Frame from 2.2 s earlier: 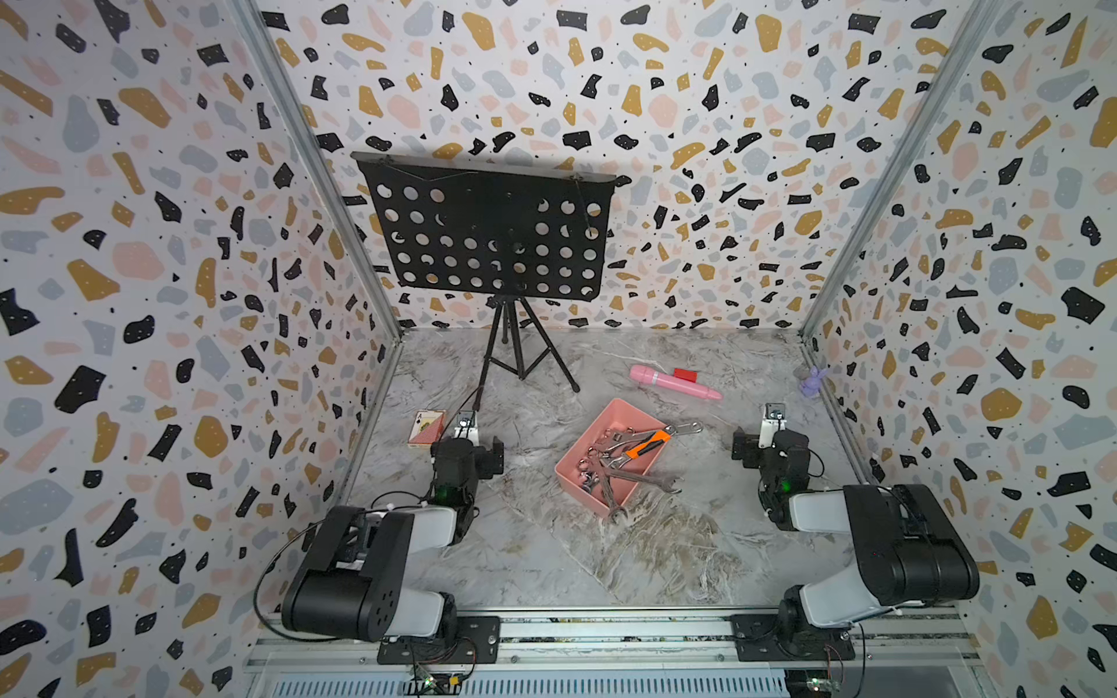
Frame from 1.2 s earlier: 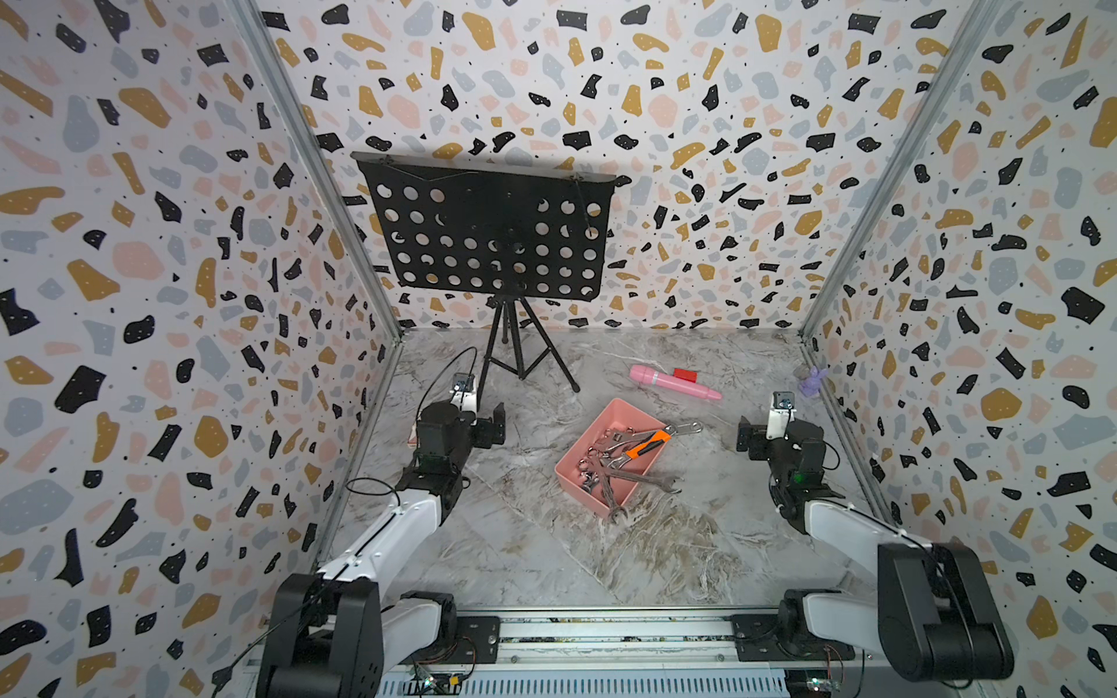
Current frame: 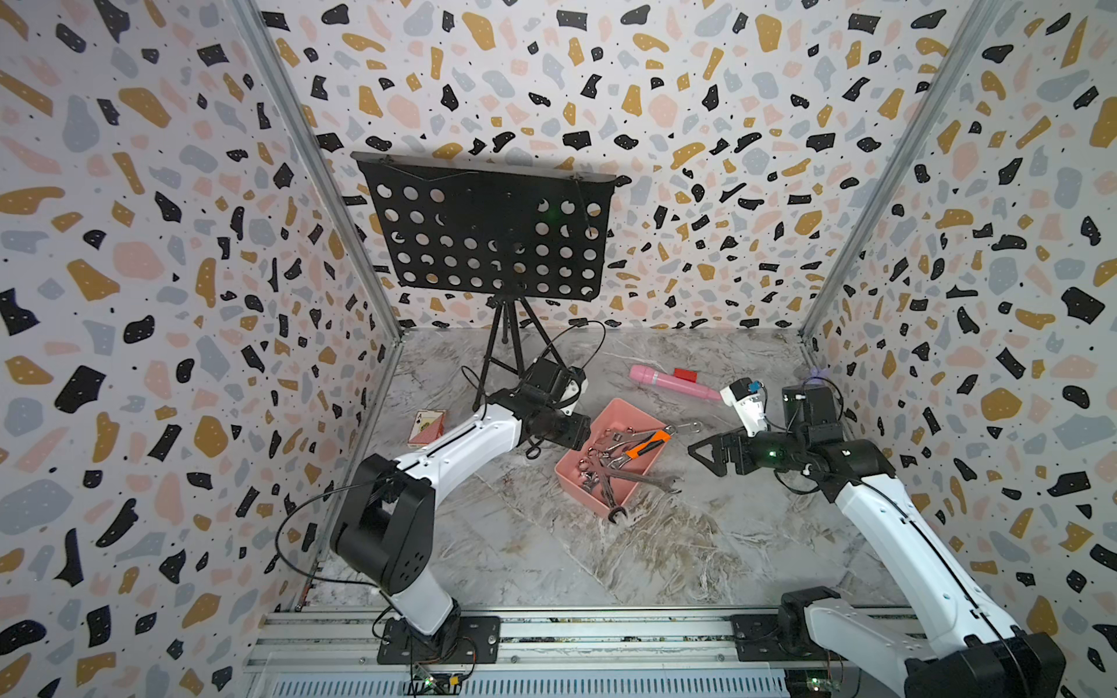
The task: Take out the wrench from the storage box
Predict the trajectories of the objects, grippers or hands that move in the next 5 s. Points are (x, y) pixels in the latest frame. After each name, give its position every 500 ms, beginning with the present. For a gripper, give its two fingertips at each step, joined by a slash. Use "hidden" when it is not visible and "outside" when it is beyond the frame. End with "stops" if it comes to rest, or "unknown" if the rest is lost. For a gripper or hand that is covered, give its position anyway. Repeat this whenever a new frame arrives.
dark steel wrench: (606, 485) (606, 485) (611, 490) (618, 500) (620, 506) (620, 506) (620, 506) (620, 506) (620, 506) (620, 501) (621, 491)
orange-handled adjustable wrench: (635, 450) (635, 450) (632, 452) (624, 458) (620, 462) stops
large silver wrench: (651, 433) (651, 433) (645, 430) (633, 430) stops
small dark wrench: (597, 459) (597, 459) (595, 465) (592, 478) stops
robot's left gripper: (566, 427)/(590, 436) (579, 435)/(590, 440) (584, 446)/(586, 446) (570, 475)/(572, 475) (568, 476)/(577, 475) (552, 438)/(579, 441) (525, 415)/(563, 426) (529, 428)/(563, 438) (528, 435)/(562, 444) stops
robot's right gripper: (689, 450)/(719, 440) (689, 453)/(720, 444) (690, 452)/(722, 444) (689, 446)/(721, 434) (678, 456)/(707, 438) (659, 465)/(681, 436) (635, 479)/(646, 443) (619, 510)/(630, 478) (618, 517)/(628, 494) (613, 513)/(619, 502) (612, 500)/(615, 495)

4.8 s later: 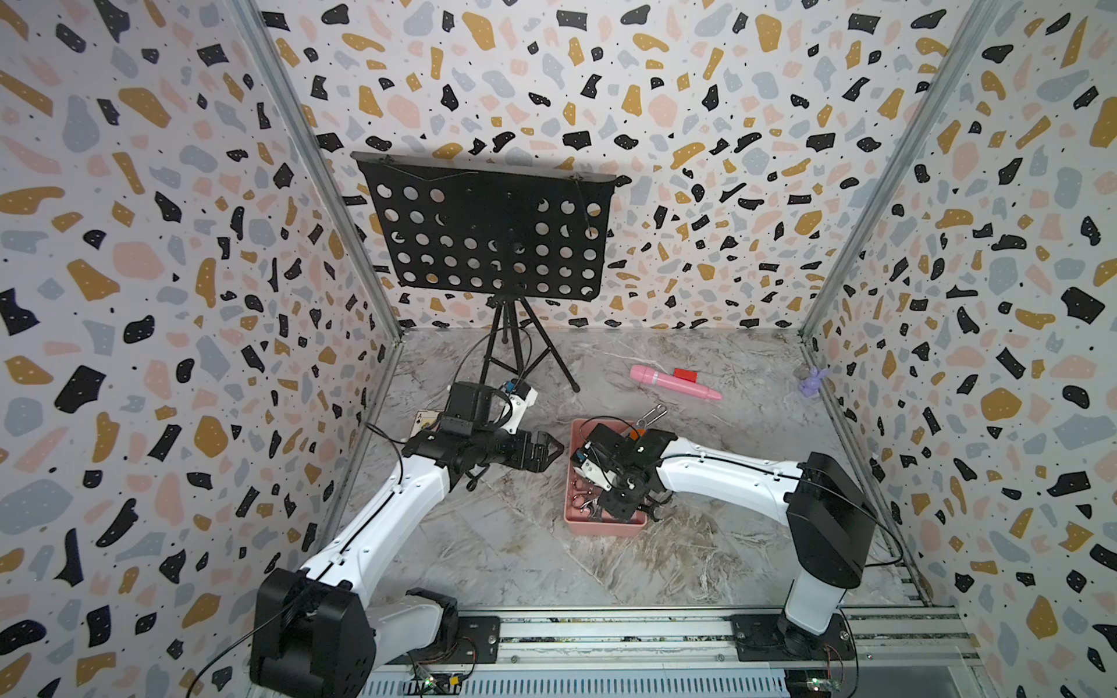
dark steel wrench: (620, 496) (623, 483) (627, 475) (658, 465) (708, 469) (691, 473) (683, 475) stops
robot's right gripper: (614, 505)/(618, 499) (613, 487)/(614, 485) (616, 480)/(618, 478) (642, 455)/(644, 453) (709, 472)/(711, 472) (688, 476)/(690, 476) (680, 476)/(682, 476) (673, 479)/(680, 480) (681, 484)/(695, 485) (645, 449)/(668, 447) (617, 464)/(637, 467)

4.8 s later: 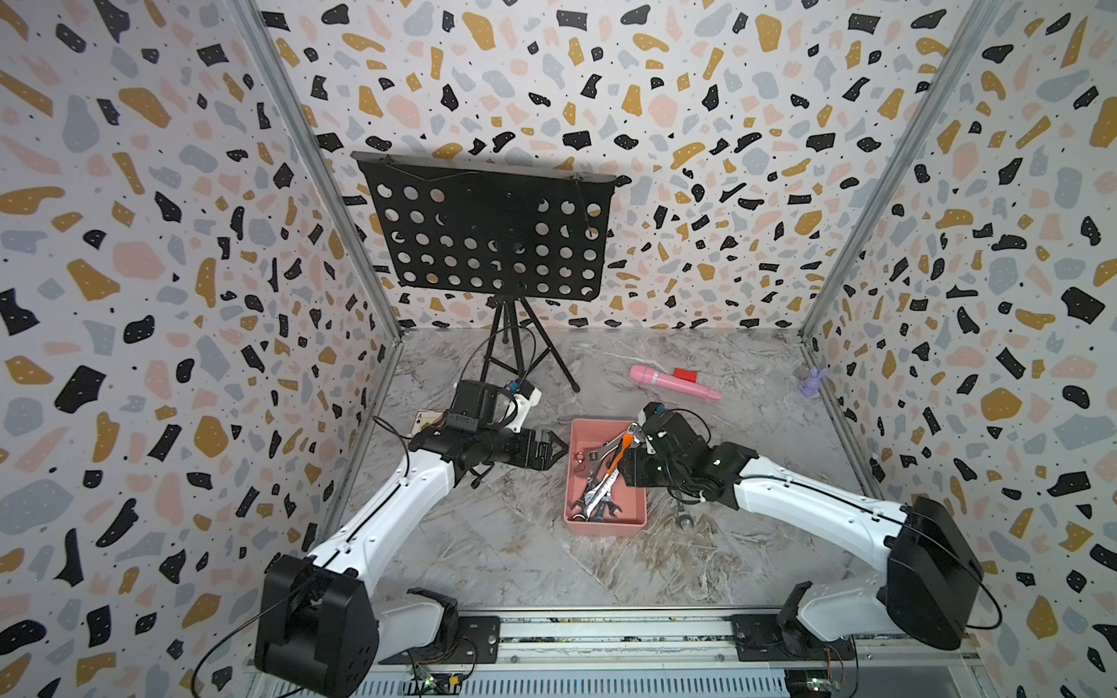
long silver combination wrench: (618, 473) (618, 473) (614, 469) (618, 458) (662, 442) (703, 457) (705, 477) stops
robot's left gripper: (534, 443)/(567, 450) (533, 442)/(567, 448) (532, 444)/(566, 451) (533, 444)/(567, 451) (537, 445)/(570, 449) (555, 448)/(588, 454) stops
robot's right gripper: (620, 464)/(643, 464) (611, 462)/(628, 466) (612, 458)/(615, 459) (616, 454)/(619, 455) (644, 425)/(647, 426) (706, 449)/(709, 449) (699, 461)/(701, 461) (698, 464)/(701, 464) (698, 461)/(704, 462) (702, 460)/(713, 462) (649, 445)/(668, 446)

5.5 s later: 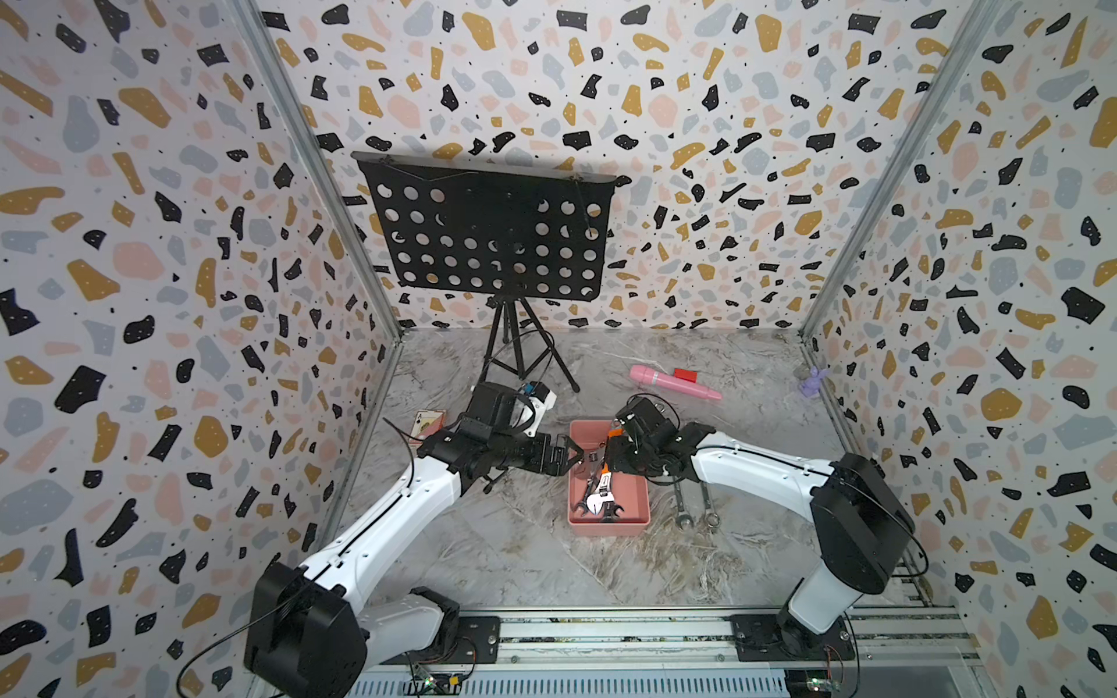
orange-handled adjustable wrench: (607, 469) (606, 469) (607, 468) (610, 464) (623, 452) (664, 449) (726, 462) (731, 475) stops
robot's left gripper: (547, 447)/(582, 454) (546, 452)/(581, 459) (545, 455)/(580, 462) (546, 455)/(581, 463) (546, 456)/(581, 463) (561, 455)/(596, 460) (576, 456)/(611, 464) (576, 456)/(610, 464) (574, 457)/(609, 465) (574, 458)/(609, 466) (565, 453)/(600, 461)
robot's right gripper: (606, 457)/(628, 460) (596, 462)/(611, 464) (597, 462)/(606, 463) (600, 455)/(609, 457) (607, 448)/(616, 449) (663, 440)/(672, 442) (718, 458)/(727, 460) (726, 472)/(736, 472) (725, 470)/(734, 471) (726, 470)/(740, 471) (723, 440)/(744, 442)

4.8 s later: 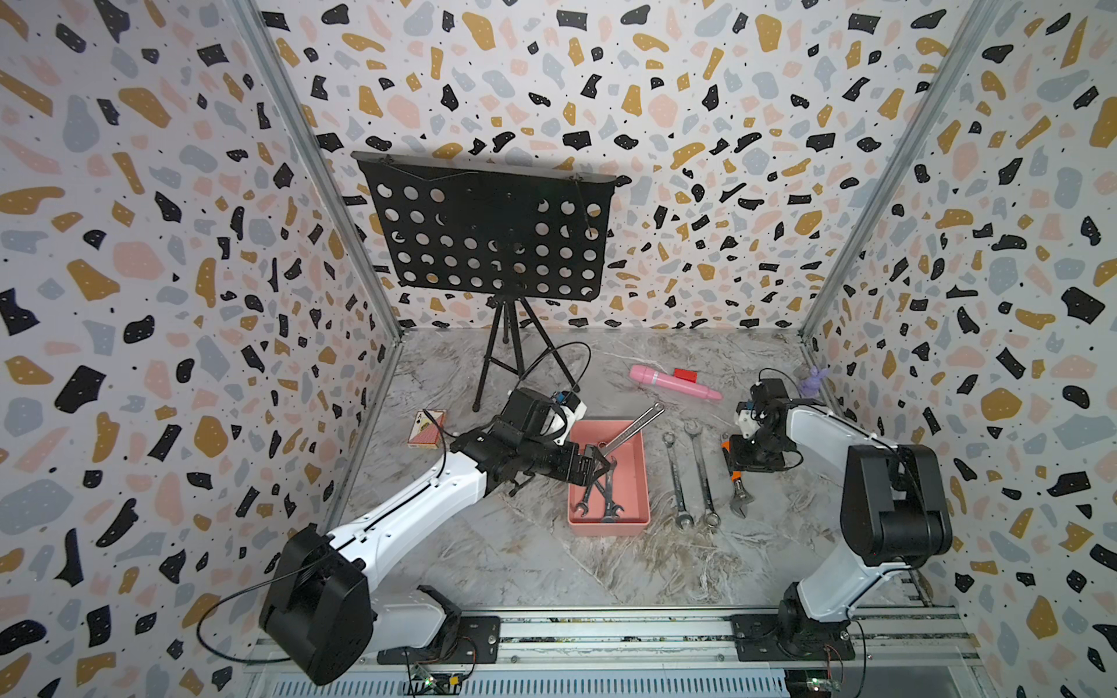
large silver wrench: (627, 433) (627, 433) (627, 433) (627, 433) (626, 433) (622, 433) (620, 431) (623, 425) (661, 421) (738, 436) (760, 452)
robot's left gripper: (573, 458)/(608, 467) (552, 448)/(587, 454) (546, 443)/(582, 450) (544, 443)/(580, 450) (543, 447)/(578, 454) (542, 452)/(577, 458) (541, 452)/(577, 458) (542, 452)/(577, 459) (547, 452)/(583, 457) (563, 451)/(599, 456) (577, 451)/(613, 456)
robot's right gripper: (730, 467)/(747, 468) (671, 432)/(695, 436) (612, 440)/(636, 449) (603, 441)/(621, 451) (604, 438)/(613, 444) (599, 434)/(609, 442) (602, 439)/(604, 440) (609, 437)/(611, 438) (646, 424)/(649, 424) (734, 455)/(736, 455) (761, 464)/(763, 464)

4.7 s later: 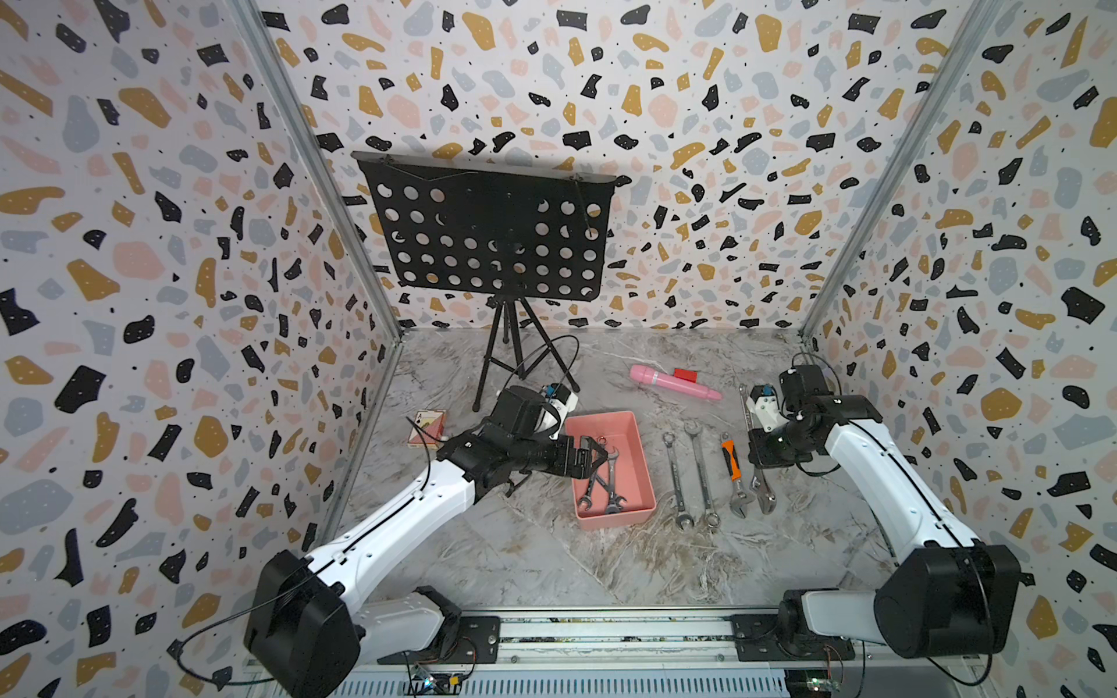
robot's left gripper: (570, 450)/(606, 456) (578, 451)/(614, 455) (578, 452)/(615, 456) (579, 453)/(615, 458) (580, 453)/(616, 458) (580, 453)/(616, 458) (560, 456)/(599, 458) (573, 454)/(611, 459) (589, 461)/(618, 470) stops
robot's right gripper: (751, 459)/(753, 459) (764, 468)/(766, 468) (765, 470)/(767, 470) (762, 470)/(766, 470) (762, 472)/(771, 473) (763, 471)/(778, 472) (733, 421)/(764, 423) (687, 446)/(720, 448) (681, 452)/(713, 454) stops

